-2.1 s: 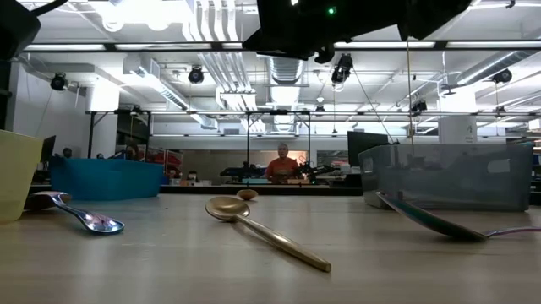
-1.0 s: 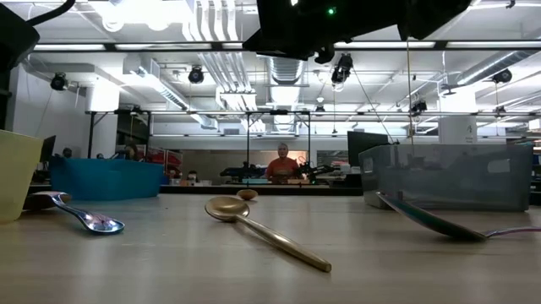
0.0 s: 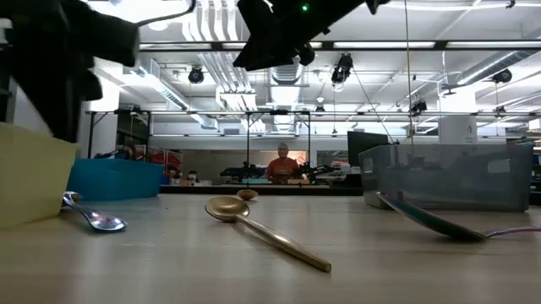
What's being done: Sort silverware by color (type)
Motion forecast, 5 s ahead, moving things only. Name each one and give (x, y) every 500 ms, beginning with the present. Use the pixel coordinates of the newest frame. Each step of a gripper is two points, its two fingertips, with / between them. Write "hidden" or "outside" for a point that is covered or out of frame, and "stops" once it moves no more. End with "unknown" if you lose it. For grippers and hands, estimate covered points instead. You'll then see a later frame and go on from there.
robot's left gripper: (68, 142)/(62, 137) (104, 122)/(100, 118) (100, 150)/(95, 149) (43, 147)/(30, 143) outside outside outside outside (85, 100)/(74, 99) (138, 101)/(130, 101) (189, 77)/(187, 77)
robot's right gripper: (238, 66)/(246, 69) (244, 76)/(252, 78) (252, 86)/(259, 87) (252, 87)/(259, 88) (254, 88)/(260, 89) (254, 88)/(260, 89) (254, 88)/(260, 89) (254, 89)/(261, 90) (266, 77)/(273, 82) (303, 79)/(310, 86) (342, 106)/(349, 108)

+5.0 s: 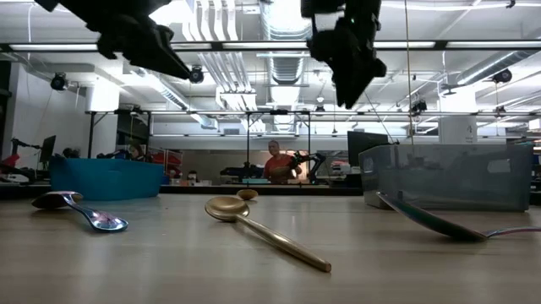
wooden-handled spoon: hidden hidden hidden hidden hidden hidden hidden (316, 70) (292, 68) (277, 63) (275, 51)
robot's left gripper: (189, 77)/(187, 77) (193, 84)/(192, 85) (192, 86)/(191, 87) (192, 86)/(191, 88) (192, 86)/(191, 88) (194, 83)/(194, 84) (200, 75)/(200, 75) (216, 57)/(216, 55) (252, 62)/(254, 61) (265, 74)/(268, 68) (278, 73)/(279, 65)
robot's right gripper: (342, 106)/(349, 108) (364, 125)/(371, 126) (401, 165)/(409, 164) (424, 189)/(436, 187) (416, 203)/(427, 202) (411, 200)/(412, 200) (371, 144)/(372, 144) (316, 59)/(316, 60) (293, 55)/(293, 55) (277, 48)/(277, 48) (273, 36)/(273, 36)

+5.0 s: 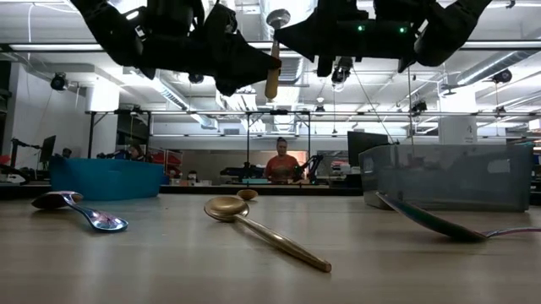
wooden-handled spoon: (275, 51) (260, 52) (246, 52) (226, 50) (172, 37) (89, 20) hidden hidden hidden hidden hidden
robot's left gripper: (278, 73)/(279, 65) (277, 71)/(277, 71) (242, 84)/(243, 84) (213, 84)/(213, 85) (160, 64)/(159, 63) outside outside outside outside outside outside
robot's right gripper: (273, 36)/(273, 36) (272, 36)/(272, 37) (269, 55)/(273, 63) (284, 65)/(286, 71) (285, 66)/(286, 72) (288, 74)/(289, 80) (283, 64)/(283, 72) stops

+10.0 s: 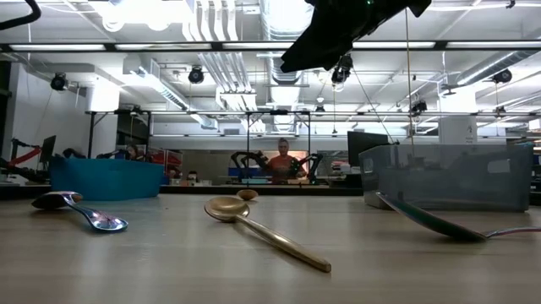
robot's left gripper: outside outside outside outside outside outside outside outside outside outside (3, 113)/outside
robot's right gripper: (282, 61)/(282, 69) (282, 61)/(282, 69) (285, 67)/(284, 75) (286, 70)/(285, 77) (286, 70)/(285, 77) (286, 70)/(285, 77) (285, 69)/(285, 77) (285, 69)/(285, 77) (285, 69)/(285, 77) (285, 68)/(285, 77) (283, 69)/(287, 80)

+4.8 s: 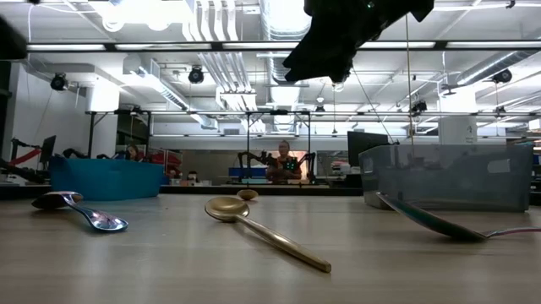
gold spoon: (247, 195) (247, 195) (247, 195) (247, 195) (247, 195) (247, 195) (247, 195) (247, 195) (251, 195) (261, 196) (270, 196)
robot's left gripper: outside (102, 122)/(92, 121) (152, 99)/(147, 100) (188, 46)/(188, 46) (189, 40)/(190, 40) (189, 42)/(190, 42) (189, 43)/(190, 43) (188, 45)/(189, 45) stops
robot's right gripper: (284, 67)/(286, 78) (285, 74)/(291, 83) (285, 71)/(293, 78) (274, 107)/(280, 107) (251, 139)/(250, 132) (236, 171)/(239, 164) (232, 175)/(234, 174) (235, 179)/(235, 179) (239, 190)/(239, 190) (266, 197)/(266, 197) (290, 196)/(290, 196)

